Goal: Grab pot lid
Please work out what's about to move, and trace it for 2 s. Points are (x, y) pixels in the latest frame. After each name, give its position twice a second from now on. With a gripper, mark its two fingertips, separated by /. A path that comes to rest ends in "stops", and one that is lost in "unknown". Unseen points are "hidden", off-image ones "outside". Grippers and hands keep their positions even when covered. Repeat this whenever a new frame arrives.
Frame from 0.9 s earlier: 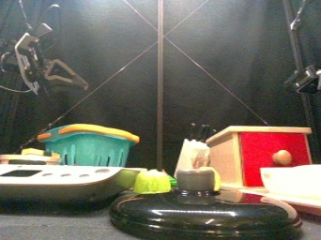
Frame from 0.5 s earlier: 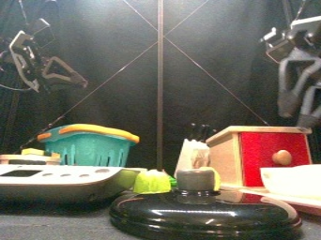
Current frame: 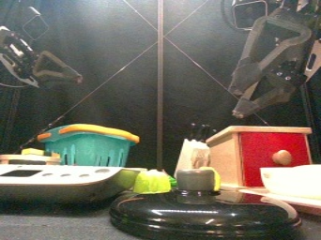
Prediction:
right gripper: (234, 93)/(237, 116) (194, 138)/(206, 149) (193, 158)/(205, 164) (193, 178)/(203, 178) (193, 189)/(202, 187)

